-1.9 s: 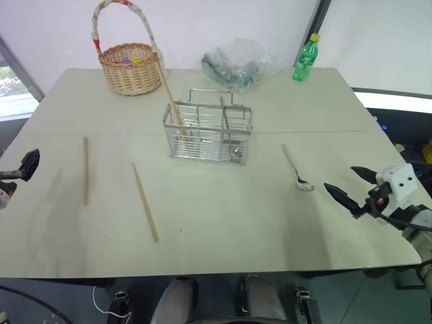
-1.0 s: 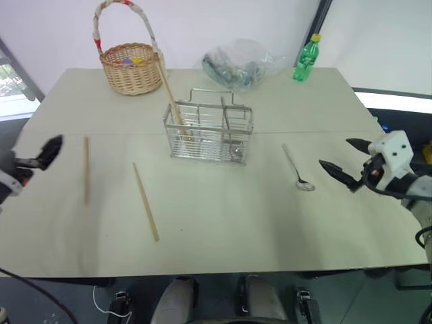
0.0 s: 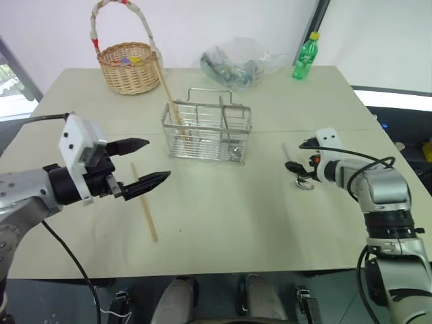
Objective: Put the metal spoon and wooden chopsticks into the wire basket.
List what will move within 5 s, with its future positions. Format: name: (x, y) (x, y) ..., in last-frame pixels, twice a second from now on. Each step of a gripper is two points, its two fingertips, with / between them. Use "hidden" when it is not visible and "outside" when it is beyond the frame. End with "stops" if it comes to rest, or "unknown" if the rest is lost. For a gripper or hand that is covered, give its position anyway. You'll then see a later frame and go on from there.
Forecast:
metal spoon: (296, 169) (294, 168) (294, 167) (291, 166) (294, 158) (246, 83) (213, 75) (221, 117) (223, 125) (226, 125) (231, 125)
wooden chopstick: (86, 171) (84, 172) (83, 173) (80, 174) (79, 174) (79, 174) (78, 175) (78, 175) (78, 175) (80, 173) (84, 170)
left gripper: (171, 172)/(150, 142) (176, 172)/(155, 141) (177, 169)/(156, 138) (177, 162)/(156, 131) (177, 160)/(156, 128) (176, 154)/(155, 124) (171, 149)/(147, 119) (168, 145)/(142, 116) (155, 126)/(127, 102) (115, 118)/(86, 106) (95, 145)/(74, 140)
right gripper: (285, 165)/(299, 146) (286, 164)/(292, 144) (284, 162)/(293, 143) (286, 163)/(293, 152) (288, 158)/(294, 151) (240, 83)/(246, 81) (206, 72)/(212, 72) (199, 84)/(222, 82) (232, 44)/(259, 32) (254, 99)/(271, 67) (260, 169)/(267, 133)

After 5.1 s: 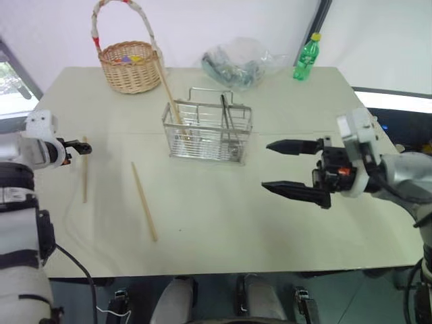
wooden chopstick: (85, 169) (85, 169) (86, 169) (118, 117) (157, 57) (180, 91) (180, 92) (178, 92) (180, 92) (183, 92) (186, 91)
wooden chopstick: (144, 201) (144, 201) (146, 201) (146, 201) (146, 201) (146, 201) (146, 201) (146, 201) (146, 201) (135, 166) (117, 109)
left gripper: (91, 151)/(72, 147) (100, 159)/(73, 155) (88, 160)/(81, 159) (118, 98)/(111, 98) (155, 25)/(149, 26) (184, 56)/(169, 57) (148, 39)/(119, 43) (138, 121)/(110, 118) (152, 163)/(126, 160) (137, 133)/(116, 131) (106, 71)/(92, 71)
right gripper: (261, 184)/(266, 146) (265, 178)/(273, 142) (267, 177)/(275, 141) (269, 176)/(279, 142) (271, 173)/(284, 141) (274, 165)/(290, 134) (272, 161)/(288, 131) (267, 166)/(280, 134) (263, 177)/(274, 145) (264, 179)/(276, 146) (267, 175)/(279, 142)

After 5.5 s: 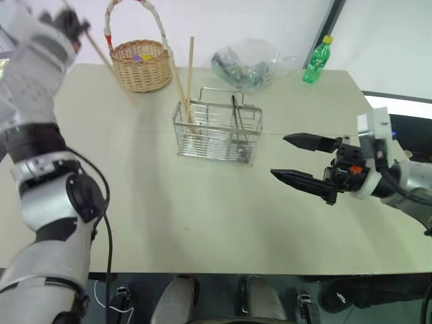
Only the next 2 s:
wooden chopstick: (99, 51) (154, 57) (185, 76) (187, 100) (183, 100)
left gripper: (74, 9)/(67, 11) (143, 8)/(138, 9) (191, 31)/(176, 32) (176, 69)/(149, 59) (134, 107)/(113, 81)
right gripper: (270, 171)/(283, 138) (270, 171)/(285, 141) (270, 171)/(287, 141) (280, 168)/(297, 140) (294, 166)/(312, 139)

